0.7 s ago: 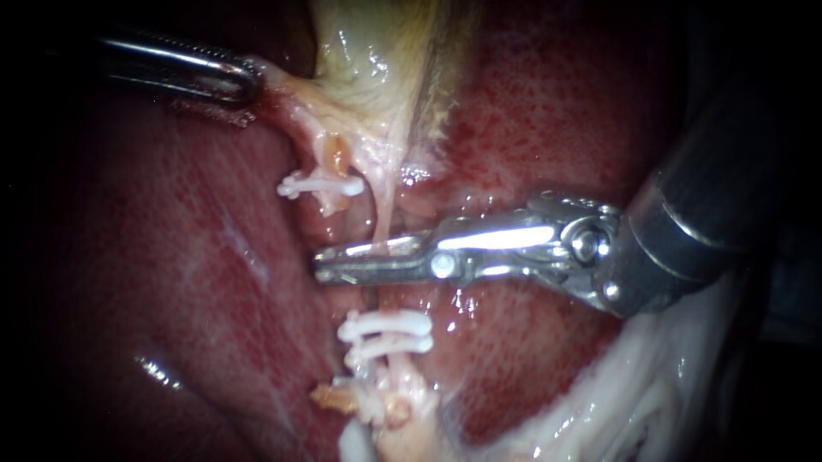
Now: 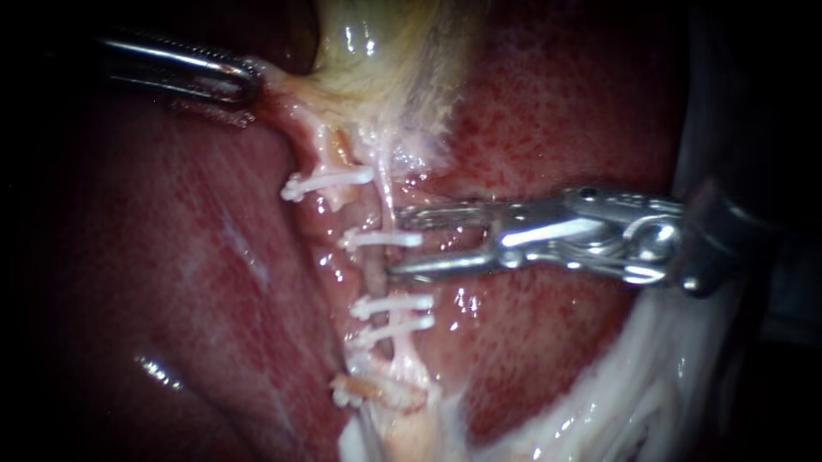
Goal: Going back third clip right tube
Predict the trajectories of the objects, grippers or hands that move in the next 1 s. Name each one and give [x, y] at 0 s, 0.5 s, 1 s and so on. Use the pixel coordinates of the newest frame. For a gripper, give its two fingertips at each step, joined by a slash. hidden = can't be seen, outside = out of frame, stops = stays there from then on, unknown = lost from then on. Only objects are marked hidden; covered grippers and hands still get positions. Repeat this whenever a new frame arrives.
white surgical clip: [381, 239] [390, 240] [403, 241]
gallbladder with ducts: [375, 95] [383, 98] [393, 103]
left gripper: [261, 74]/[257, 94] [280, 92]/[276, 109] [304, 112]/[299, 128]
right gripper: [397, 213]/[389, 271] [463, 215]/[458, 290] [511, 218]/[511, 303]

